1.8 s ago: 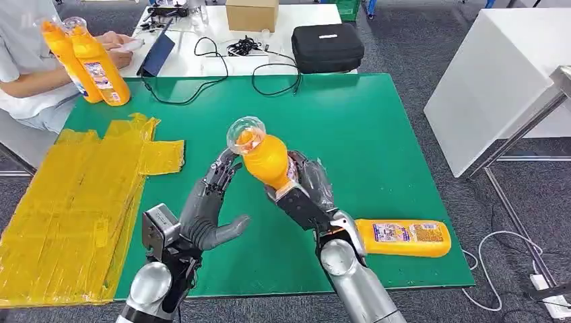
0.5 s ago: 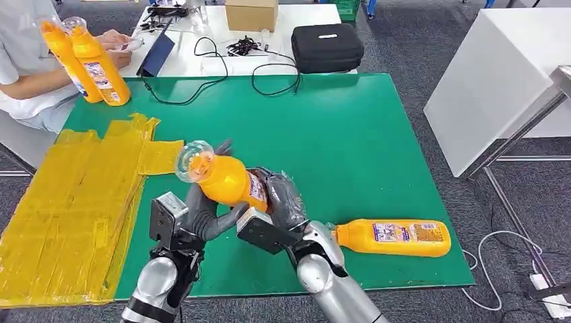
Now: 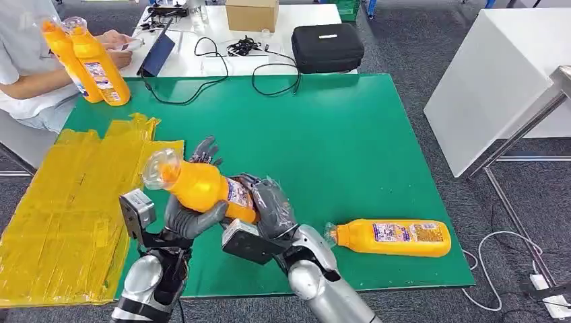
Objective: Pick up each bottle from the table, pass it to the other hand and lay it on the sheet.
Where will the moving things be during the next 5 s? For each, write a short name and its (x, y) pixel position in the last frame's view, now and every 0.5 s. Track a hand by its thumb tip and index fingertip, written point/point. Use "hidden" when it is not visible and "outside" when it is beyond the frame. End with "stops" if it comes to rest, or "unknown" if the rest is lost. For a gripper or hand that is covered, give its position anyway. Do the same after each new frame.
orange detergent bottle: (205, 188) (194, 186) (190, 183) (170, 173) (145, 161) (153, 174) (139, 183) (115, 190) (99, 194) stops
left robot hand: (225, 205)/(212, 138) (213, 198)/(215, 157) (209, 191)/(202, 161) (188, 174)/(171, 146) (178, 174)/(158, 134) (182, 185)/(171, 148) (169, 187)/(160, 157) (147, 189)/(138, 163) (134, 192)/(127, 166) (140, 189)/(130, 159) (161, 180)/(148, 154)
right robot hand: (226, 220)/(236, 177) (215, 219)/(230, 173) (214, 219)/(233, 170) (240, 221)/(268, 146) (285, 211)/(328, 135) (299, 213)/(343, 134) (309, 216)/(353, 139) (311, 219)/(354, 142) (309, 221)/(350, 145) (307, 222)/(347, 147) (306, 223)/(345, 148)
human hand on the left: (121, 45)/(131, 53) (121, 45)/(131, 53) (121, 45)/(131, 53) (122, 45)/(132, 52) (122, 44)/(132, 50) (114, 42)/(125, 46) (109, 39)/(119, 41) stops
human hand on the right: (114, 33)/(132, 39) (114, 33)/(132, 39) (114, 33)/(130, 39) (114, 34)/(130, 39) (112, 31)/(129, 37) (103, 23)/(122, 30) (96, 20)/(116, 26) (94, 20)/(114, 23) stops

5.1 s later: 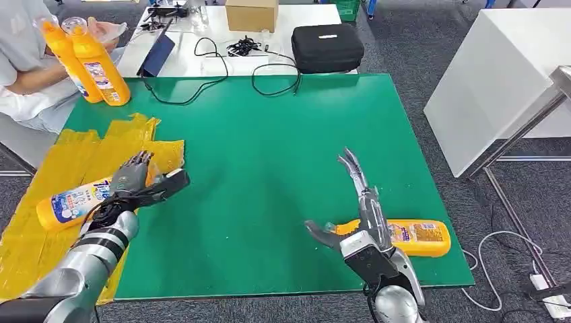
orange detergent bottle: (96, 197) (96, 197) (96, 197) (96, 197) (104, 182) (109, 136) (100, 101) (102, 100) stops
orange detergent bottle: (391, 237) (391, 237) (391, 237) (391, 237) (391, 237) (391, 237) (390, 235) (388, 228) (386, 221) (382, 211) (370, 201)
left robot hand: (165, 178)/(152, 153) (173, 160)/(133, 112) (176, 176)/(138, 119) (180, 191)/(143, 126) (186, 197)/(150, 131) (189, 200)/(155, 134) (192, 199)/(158, 135) (194, 198)/(161, 135) (196, 197)/(164, 136) (200, 196)/(167, 135) (203, 197)/(172, 135)
right robot hand: (306, 223)/(345, 148) (329, 216)/(375, 145) (367, 245)/(390, 175) (405, 274)/(406, 205) (413, 271)/(415, 205) (408, 262)/(415, 198) (400, 256)/(410, 197) (393, 248)/(404, 198) (385, 241)/(398, 199) (382, 230)/(395, 197) (372, 220)/(392, 190)
human hand on the left: (107, 38)/(118, 40) (107, 37)/(118, 37) (88, 43)/(97, 45) (68, 49)/(76, 52) (69, 109)/(72, 123) (99, 137)/(105, 156) (104, 110)/(118, 120) (101, 81)/(114, 87) (98, 51)/(109, 54) (107, 46)/(120, 46) (108, 43)/(121, 42)

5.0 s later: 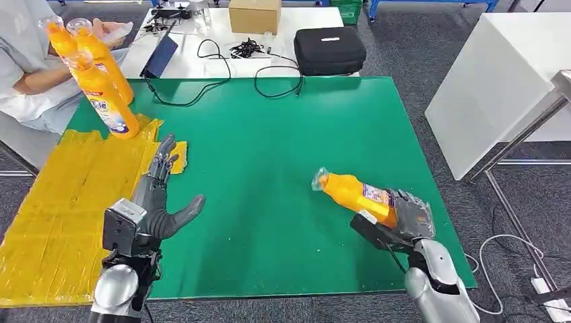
orange detergent bottle: (370, 201) (365, 154) (324, 148) (275, 157) (236, 175) (218, 180) (209, 180) (206, 180) (145, 162) (157, 162) (151, 172)
left robot hand: (203, 197)/(172, 135) (243, 212)/(225, 140) (265, 216)/(254, 138) (263, 207)/(244, 138) (250, 200)/(235, 127) (236, 198)/(228, 130) (227, 195)/(227, 149) (225, 194)/(221, 158) (170, 163)/(143, 137) (186, 170)/(171, 134) (182, 176)/(171, 143)
right robot hand: (372, 220)/(392, 190) (357, 186)/(385, 153) (319, 181)/(347, 146) (276, 191)/(299, 155) (247, 212)/(262, 167) (232, 217)/(247, 172) (227, 217)/(241, 172) (223, 217)/(238, 174) (260, 228)/(295, 149) (340, 218)/(349, 141) (371, 213)/(365, 142)

